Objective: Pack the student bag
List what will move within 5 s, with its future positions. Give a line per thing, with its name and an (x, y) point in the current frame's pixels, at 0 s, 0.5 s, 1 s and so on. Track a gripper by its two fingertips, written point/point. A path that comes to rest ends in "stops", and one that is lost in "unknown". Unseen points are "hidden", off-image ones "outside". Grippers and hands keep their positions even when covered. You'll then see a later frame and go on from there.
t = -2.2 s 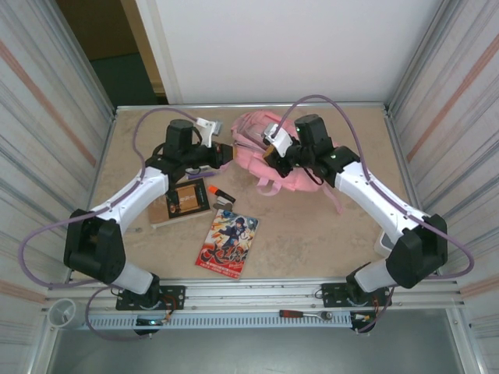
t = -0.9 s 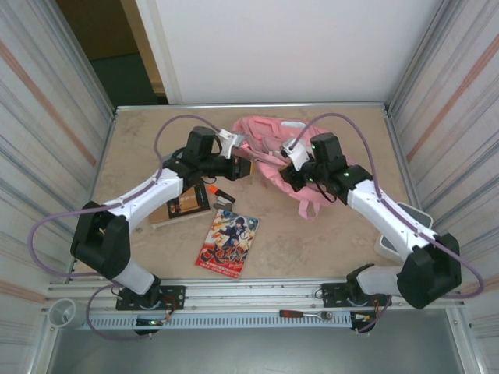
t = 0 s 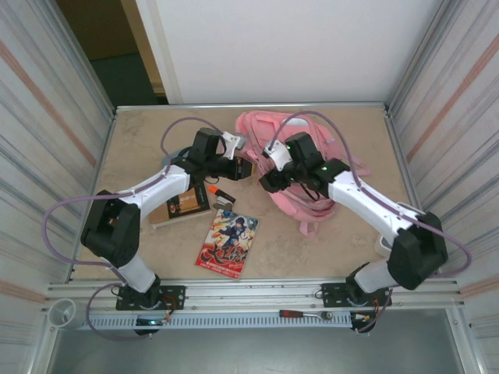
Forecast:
pink backpack: (292, 162) (288, 162) (287, 159) (290, 160) (293, 160) (295, 157) (296, 152) (297, 148) stops
red illustrated comic book: (228, 243) (228, 243) (228, 243) (228, 243) (228, 243) (228, 243) (228, 243) (228, 243) (232, 244) (250, 230) (255, 187)
robot's left gripper: (254, 169)/(255, 169) (253, 172)/(253, 172) (243, 164)/(244, 164) (246, 148)/(251, 149) (215, 152)/(230, 153) (199, 191)/(215, 190) (197, 229)/(214, 226) (201, 242)/(218, 241) (214, 246)/(223, 246) (224, 234)/(238, 234) (232, 190)/(241, 186)
robot's right gripper: (263, 179)/(276, 166) (272, 176)/(273, 175) (272, 176)/(272, 176) (268, 175)/(282, 170) (284, 186)/(303, 174) (289, 181)/(292, 176) (273, 181)/(291, 170) (246, 241)/(266, 238) (249, 238)/(255, 238) (267, 223)/(267, 223) (274, 179)/(274, 179)

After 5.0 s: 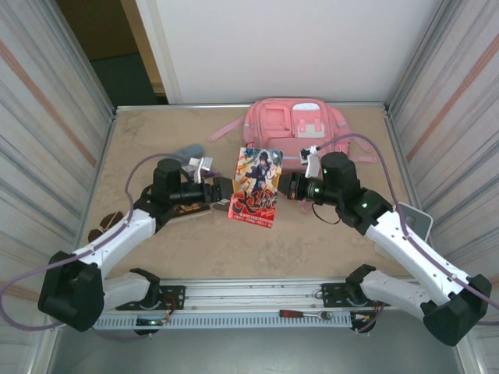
red illustrated comic book: (255, 188) (254, 178) (227, 167) (223, 168) (229, 165) (274, 164) (292, 151) (295, 143) (292, 143) (282, 148) hidden
robot's left gripper: (230, 192)/(240, 189) (242, 181)/(242, 180) (215, 169)/(217, 168) (211, 169)/(213, 168) (216, 167)/(217, 166) (263, 165)/(264, 163) (285, 149)/(287, 147) (286, 142)/(288, 141) (275, 145)/(283, 140) (254, 164)/(265, 158) (174, 174)/(190, 164)
robot's right gripper: (275, 181)/(275, 181) (276, 172)/(276, 172) (290, 174)/(310, 165) (292, 172)/(304, 158) (293, 148)/(294, 148) (302, 120)/(302, 120) (296, 118)/(296, 118) (292, 120)/(292, 120) (297, 124)/(297, 124) (296, 134)/(296, 134) (287, 166)/(302, 164)

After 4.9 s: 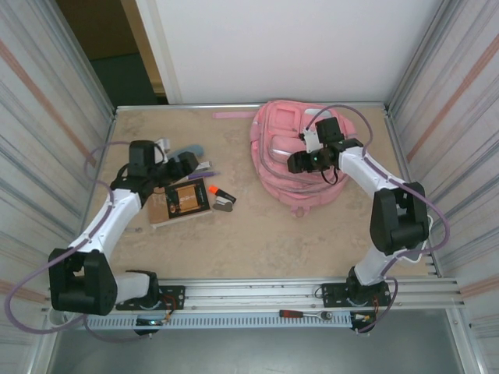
brown and black book: (179, 203) (190, 212) (201, 222) (208, 228) (209, 228) (209, 228) (208, 228) (205, 228) (208, 205) (217, 179) (228, 164)
small grey stapler: (223, 204) (229, 203) (236, 202) (239, 202) (239, 202) (239, 202) hidden hidden (239, 202) stops
robot's left gripper: (181, 171)/(197, 162) (168, 208)/(182, 195) (189, 226)/(205, 215) (217, 231)/(237, 227) (172, 217)/(191, 208) (176, 224)/(194, 214) (186, 230)/(196, 224) (185, 231)/(194, 224) (179, 208)/(188, 195) (206, 194)/(211, 185) (224, 169)/(225, 168)
robot's right gripper: (290, 166)/(303, 165) (267, 172)/(285, 168) (267, 182)/(284, 179) (261, 190)/(278, 189) (232, 216)/(251, 216) (222, 219)/(238, 221) (220, 222)/(229, 224) (218, 219)/(220, 219) (214, 194)/(215, 194) (226, 171)/(227, 172) (256, 157)/(260, 160)

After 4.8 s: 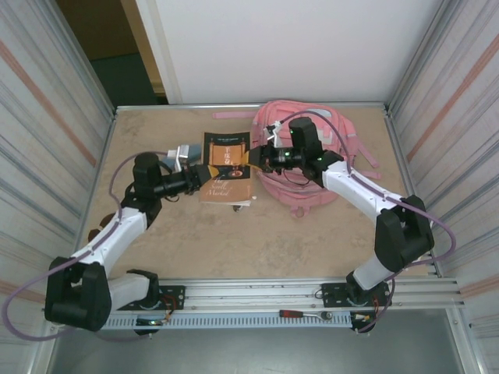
brown and black book: (226, 168) (231, 158) (230, 154) (230, 155) (235, 162) (264, 173) (289, 167) (294, 164) (298, 158) (300, 148) (288, 160)
robot's left gripper: (217, 175)/(218, 173) (226, 160)/(228, 159) (221, 158)/(222, 156) (221, 159)/(223, 158) (226, 166)/(228, 164) (257, 178)/(259, 176) (282, 170)/(284, 168) (287, 162)/(289, 160) (288, 161)/(290, 159) (286, 155)/(294, 150) (260, 175)/(270, 171)
robot's right gripper: (243, 160)/(244, 161) (286, 160)/(306, 158) (282, 175)/(298, 163) (282, 178)/(297, 163) (291, 166)/(292, 165) (310, 128)/(311, 128) (308, 125)/(309, 125) (305, 125)/(305, 125) (295, 125)/(295, 125) (291, 128)/(291, 128) (294, 137)/(294, 137)

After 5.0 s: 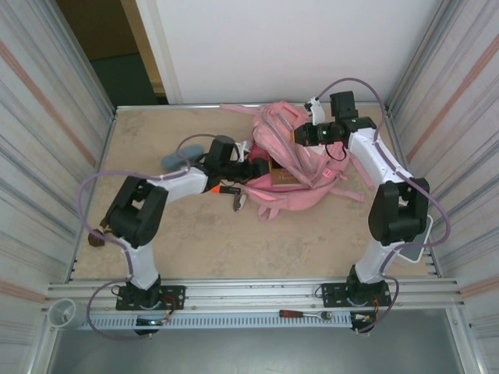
pink backpack: (297, 158) (285, 166) (308, 157) (321, 151) (320, 151) (313, 144) (313, 144) (313, 144) (313, 143) (309, 146) (302, 146)
brown and black book: (288, 160) (278, 167) hidden hidden hidden hidden hidden hidden hidden hidden hidden
robot's left gripper: (260, 175)/(271, 171) (248, 179)/(260, 176) (283, 179)/(294, 178) (247, 178)/(260, 179) (209, 167)/(224, 161) (182, 153)/(199, 145) (169, 146)/(191, 141) (244, 148)/(257, 145) (289, 166)/(299, 163) (299, 176)/(311, 181) (242, 163)/(255, 158)
robot's right gripper: (294, 137)/(294, 137) (295, 142)/(296, 143) (315, 132)/(317, 133) (318, 151)/(334, 158) (341, 144)/(357, 157) (327, 124)/(350, 128) (304, 142)/(330, 142) (338, 137)/(357, 150) (329, 127)/(343, 139) (324, 111)/(344, 119) (317, 162)/(338, 170)

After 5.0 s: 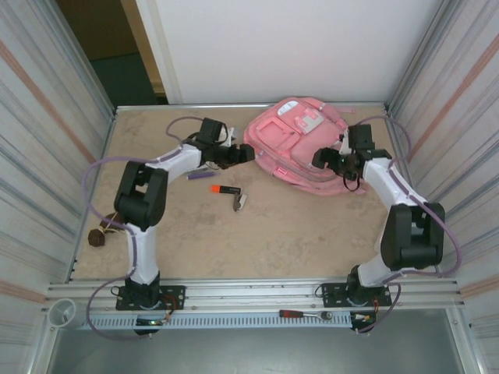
robot's left gripper: (241, 162)/(255, 158) (258, 161)/(266, 157) (267, 158)/(268, 158) (269, 148)/(270, 147) (269, 148)/(270, 147) (269, 148)/(270, 147) (269, 147)/(270, 147) (271, 148)/(272, 147) (272, 148)/(272, 148) (272, 150)/(273, 150) (268, 154)/(269, 154)
robot's right gripper: (317, 162)/(337, 169) (322, 167)/(342, 174) (327, 143)/(345, 152) (318, 135)/(337, 139) (284, 186)/(290, 184) (285, 169)/(288, 168) (288, 163)/(290, 162) (289, 159)/(293, 158) (288, 158)/(293, 156) (291, 158)/(292, 158) (303, 168)/(303, 168)

